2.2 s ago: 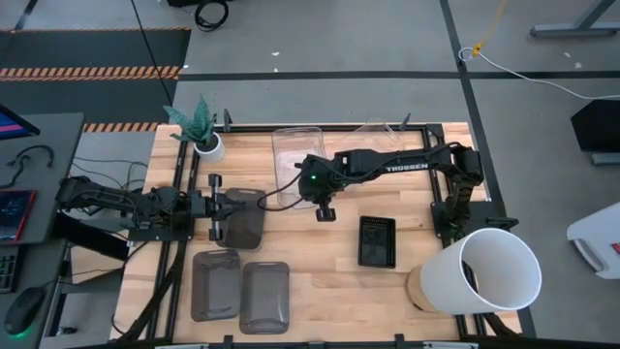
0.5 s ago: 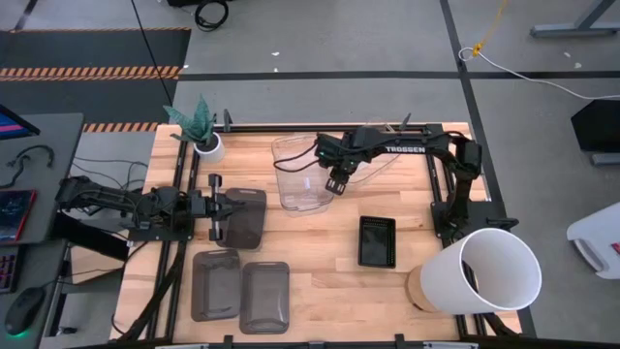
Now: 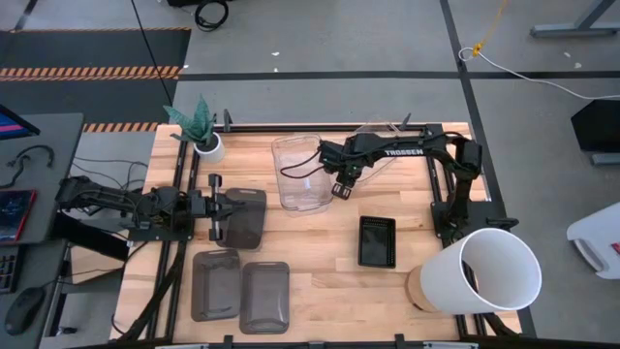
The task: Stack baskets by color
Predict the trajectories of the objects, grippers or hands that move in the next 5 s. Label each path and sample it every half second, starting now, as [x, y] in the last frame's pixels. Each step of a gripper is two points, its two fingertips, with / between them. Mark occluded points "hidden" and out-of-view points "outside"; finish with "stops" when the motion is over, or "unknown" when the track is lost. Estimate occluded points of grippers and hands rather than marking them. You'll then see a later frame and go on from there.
clear plastic basket: [302, 174] [302, 174] [302, 174] [303, 176] [304, 179] [305, 181] [309, 193] [310, 196] [316, 196] [325, 195] [333, 193]
clear plastic basket: [365, 153] [370, 151] [367, 124] [347, 143] [326, 161] [306, 179] [310, 191] [310, 195] [316, 195] [325, 194] [333, 192]
robot's right gripper: [344, 182]/[346, 177] [358, 182]/[358, 182] [356, 171]/[356, 170] [326, 175]/[326, 175] [315, 195]/[315, 195] [325, 215]/[325, 215] [328, 233]/[327, 229] [327, 224]/[326, 215] [318, 198]/[317, 192] [337, 192]/[337, 188] [361, 180]/[362, 178]

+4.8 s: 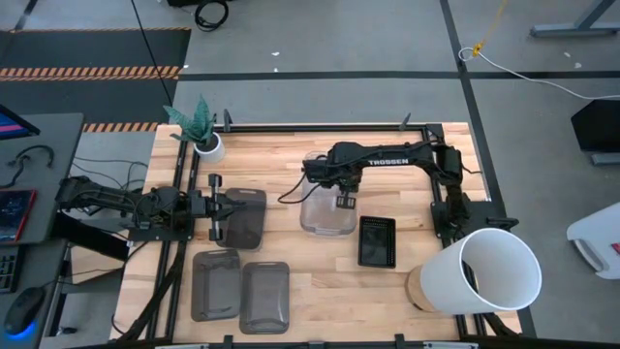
clear plastic basket: [329, 194] [338, 192] [343, 191] stops
clear plastic basket: [329, 193] [338, 191] [343, 189] stops
robot's right gripper: [351, 186]/[352, 183] [366, 175]/[366, 173] [364, 171]/[365, 169] [346, 182]/[346, 179] [352, 198]/[353, 196] [361, 206]/[361, 205] [372, 210]/[372, 210] [380, 215]/[380, 215] [391, 211]/[391, 211] stops

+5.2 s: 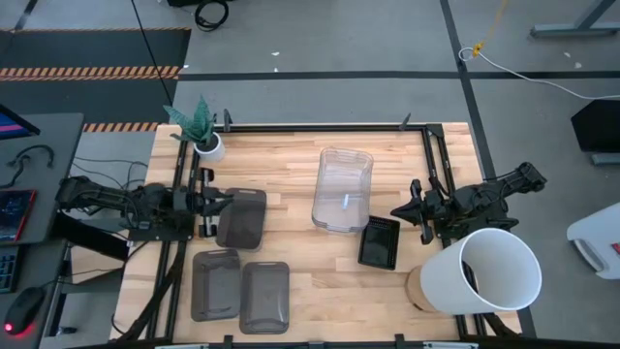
gray translucent basket: [264, 298] [264, 298] [264, 298] [264, 298] [264, 298] [264, 298] [264, 298] [268, 299] [271, 298] [267, 264] [252, 222]
robot's left gripper: [234, 196]/[234, 199] [250, 195]/[250, 195] [275, 246]/[275, 246] [274, 257]/[274, 258] [271, 256]/[274, 269] [272, 255]/[273, 266] [272, 257]/[272, 266] [271, 265]/[271, 266] [273, 265]/[273, 265] [270, 226]/[270, 226] [251, 183]/[251, 183]

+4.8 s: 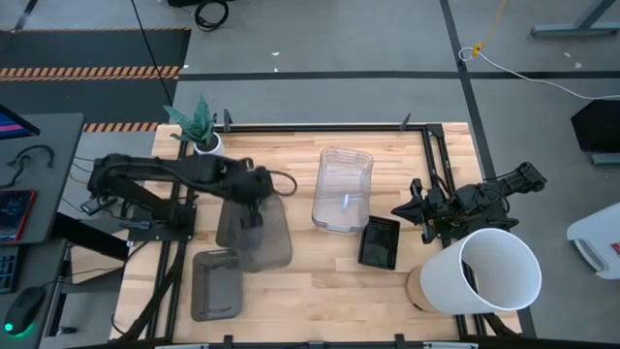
gray translucent basket: [261, 232] [240, 208] [234, 211] [236, 216] [237, 221] [239, 226] stops
robot's left gripper: [262, 198]/[262, 198] [244, 175]/[244, 175] [241, 180]/[241, 180] [246, 189]/[246, 189] [249, 193]/[249, 193] [250, 198]/[250, 198] [248, 203]/[248, 204] [251, 191]/[251, 198] [248, 187]/[249, 197] [228, 216]/[230, 223] [214, 241]/[216, 248]

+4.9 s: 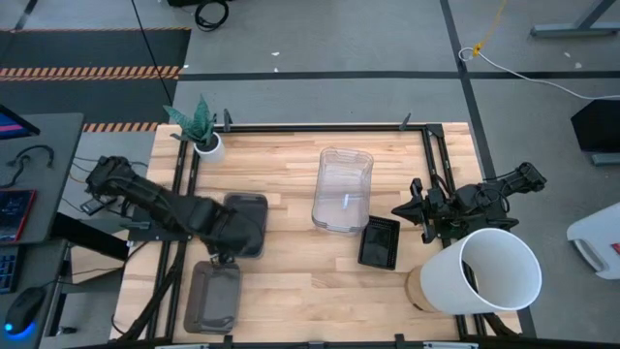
gray translucent basket: [212, 297] [212, 297] [212, 297] [212, 297] [212, 297] [212, 297] [211, 295] [219, 300] [226, 298] [230, 300] [237, 296]
robot's left gripper: [216, 236]/[219, 243] [206, 255]/[208, 261] [207, 257]/[209, 264] [208, 259]/[211, 265] [211, 260]/[212, 266] [212, 260]/[214, 265] [216, 260]/[217, 266] [216, 264]/[218, 268] [217, 267]/[217, 267] [217, 270]/[217, 270] [225, 262]/[225, 262]

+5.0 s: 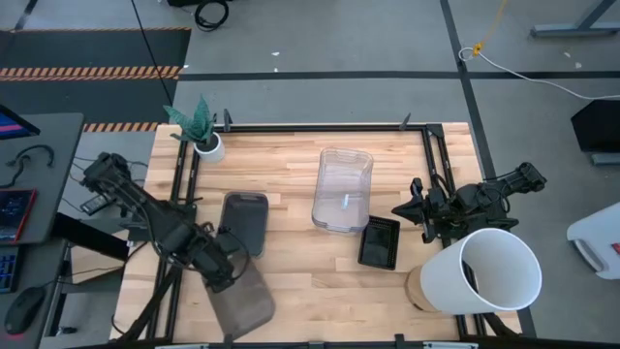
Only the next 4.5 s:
gray translucent basket: [237, 296] [255, 243] [243, 226] [231, 209] [235, 221] [241, 231] [244, 233] [243, 230] [243, 230] [248, 232]
robot's left gripper: [225, 262]/[225, 262] [241, 210]/[241, 210] [234, 180]/[234, 180] [234, 178]/[234, 178] [241, 190]/[241, 190] [246, 201]/[246, 202] [252, 200]/[251, 204] [243, 189]/[244, 201] [249, 197]/[252, 205] [255, 197]/[258, 205]

